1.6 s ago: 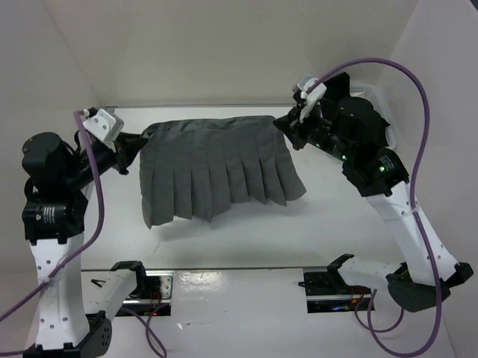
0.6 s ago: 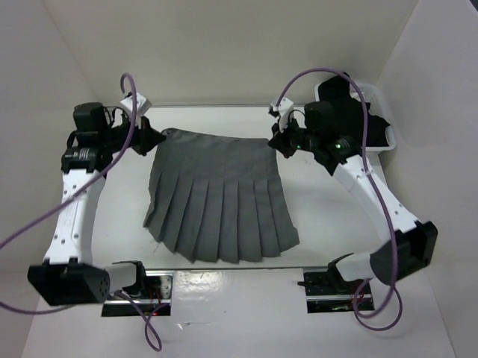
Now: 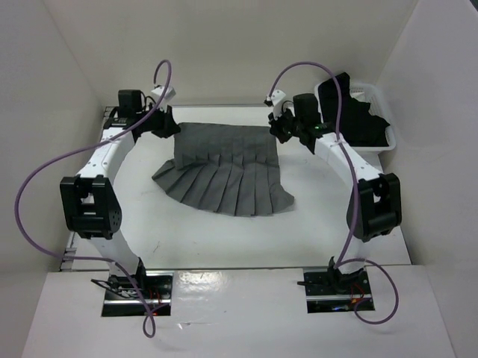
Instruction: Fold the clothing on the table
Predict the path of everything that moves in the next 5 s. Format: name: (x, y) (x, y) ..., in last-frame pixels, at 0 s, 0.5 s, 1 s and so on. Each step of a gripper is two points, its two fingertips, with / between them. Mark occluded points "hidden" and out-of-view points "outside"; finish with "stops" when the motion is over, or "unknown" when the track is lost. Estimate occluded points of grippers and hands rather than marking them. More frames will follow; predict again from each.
grey pleated skirt: (226, 169) (226, 170) (227, 170) (229, 168) (230, 167) (230, 167) (229, 171) (227, 177) (226, 179) stops
robot's left gripper: (179, 129)/(180, 129) (182, 133)/(184, 133) (162, 121)/(175, 124) (165, 131)/(185, 136) (174, 155)/(193, 161) (174, 165)/(194, 170) (173, 168)/(193, 173) (174, 161)/(194, 166) (177, 149)/(197, 153) (165, 151)/(187, 155) (168, 174)/(189, 177)
robot's right gripper: (271, 131)/(271, 131) (271, 137)/(271, 137) (278, 130)/(278, 130) (272, 133)/(292, 125) (265, 144)/(285, 133) (269, 160)/(286, 147) (268, 168)/(283, 154) (263, 198)/(275, 181) (242, 230)/(247, 208) (253, 199)/(262, 178) (264, 198)/(274, 180)

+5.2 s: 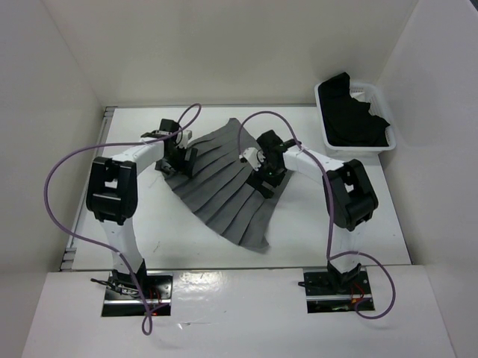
grey pleated skirt: (226, 183) (225, 183) (218, 185) (215, 183) stops
robot's left gripper: (170, 173)/(191, 177) (172, 168)/(193, 172) (174, 158)/(195, 163) (184, 146)/(203, 153) (184, 141)/(203, 148) (163, 117)/(183, 122) (168, 128)/(180, 130) (173, 129)/(185, 132) (178, 129)/(190, 131) (178, 133)/(190, 136) (184, 134)/(195, 137)
robot's right gripper: (265, 197)/(276, 179) (264, 202)/(274, 184) (248, 225)/(253, 205) (238, 229)/(244, 210) (241, 225)/(247, 205) (260, 171)/(273, 156) (265, 150)/(280, 140) (268, 149)/(283, 141) stops

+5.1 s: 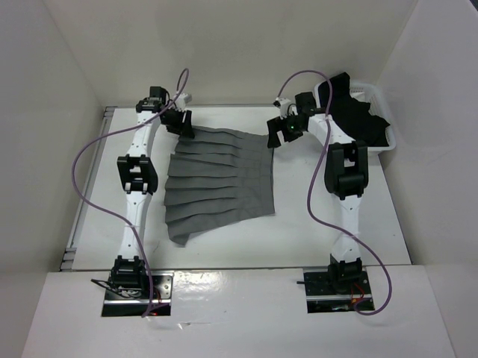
grey pleated skirt: (217, 181) (217, 181) (218, 182) (219, 182) (226, 179) (228, 165) (231, 157) (231, 165) (230, 175) (230, 183) (230, 189)
robot's left gripper: (186, 135)/(195, 137) (191, 138)/(193, 139) (194, 140)/(194, 140) (194, 140)/(194, 140) (194, 136)/(194, 136) (192, 114)/(192, 114) (193, 111)/(193, 111) (191, 128)/(191, 128) (186, 159)/(186, 159) (180, 170)/(184, 173) (172, 174)/(178, 181)
robot's right gripper: (269, 146)/(284, 140) (272, 142)/(286, 137) (270, 142)/(282, 138) (271, 144)/(271, 144) (276, 140)/(276, 140) (280, 126)/(280, 126) (287, 117)/(287, 117) (287, 127)/(287, 127) (283, 145)/(283, 145) (288, 161)/(288, 161) (281, 184)/(282, 183)

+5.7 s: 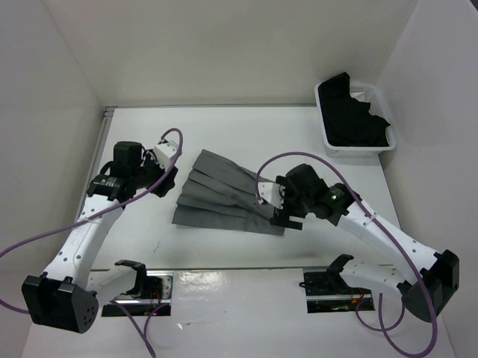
grey pleated skirt: (231, 198) (231, 198) (231, 198) (231, 198) (231, 198) (231, 198) (231, 198) (231, 199) (232, 200) (237, 191) (232, 183)
robot's left gripper: (163, 174)/(175, 185) (143, 173)/(166, 183) (139, 173)/(163, 182) (139, 174)/(163, 182) (139, 174)/(163, 182) (140, 174)/(164, 182) (176, 181)/(194, 195) (186, 177)/(202, 192) (180, 177)/(198, 188) (179, 183)/(198, 194) (177, 185)/(196, 196)
robot's right gripper: (285, 220)/(288, 193) (245, 211)/(250, 189) (233, 209)/(237, 187) (230, 216)/(234, 194) (228, 252)/(225, 230) (235, 244)/(229, 219) (252, 210)/(261, 187) (256, 215)/(269, 196) (261, 219)/(275, 202) (265, 205)/(282, 191) (258, 182)/(271, 166)

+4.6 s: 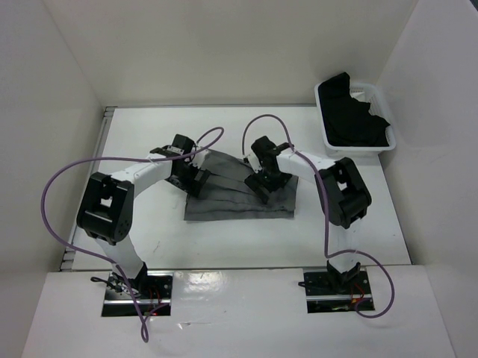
grey pleated skirt: (238, 189) (231, 181) (226, 176) stops
robot's left gripper: (178, 185)/(197, 196) (177, 185)/(196, 196) (170, 172)/(190, 183) (178, 172)/(195, 184) (178, 174)/(193, 186) (173, 156)/(189, 162) (173, 161)/(188, 166) (180, 159)/(191, 163) (185, 166)/(186, 167) (186, 171)/(186, 171) (185, 174)/(185, 174)
robot's right gripper: (265, 202)/(281, 187) (257, 177)/(270, 160) (260, 174)/(274, 156) (270, 173)/(286, 155) (278, 171)/(295, 156) (276, 174)/(293, 159) (276, 177)/(292, 162) (275, 178)/(292, 163) (276, 179)/(292, 164) (285, 179)/(301, 172) (276, 179)/(290, 173)

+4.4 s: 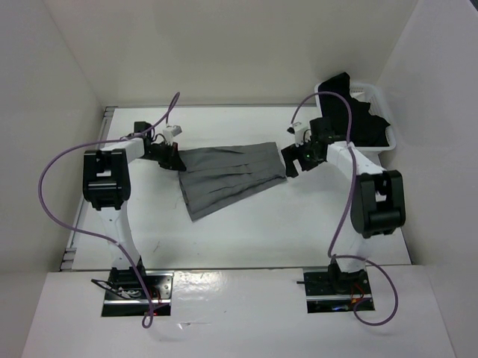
grey pleated skirt: (227, 177) (227, 179) (226, 180) (226, 181) (224, 182) (221, 182) (216, 185) (211, 189) (208, 191) stops
robot's left gripper: (186, 169)/(186, 169) (185, 174)/(185, 174) (185, 175)/(185, 175) stops
robot's right gripper: (286, 175)/(304, 166) (277, 179)/(292, 173) (272, 174)/(285, 169) (268, 170)/(279, 166) (269, 172)/(271, 171) (266, 169)/(266, 169) (244, 162)/(244, 162) (223, 158)/(223, 158) (202, 185)/(202, 185) (192, 194)/(194, 191) (183, 228)/(190, 204)

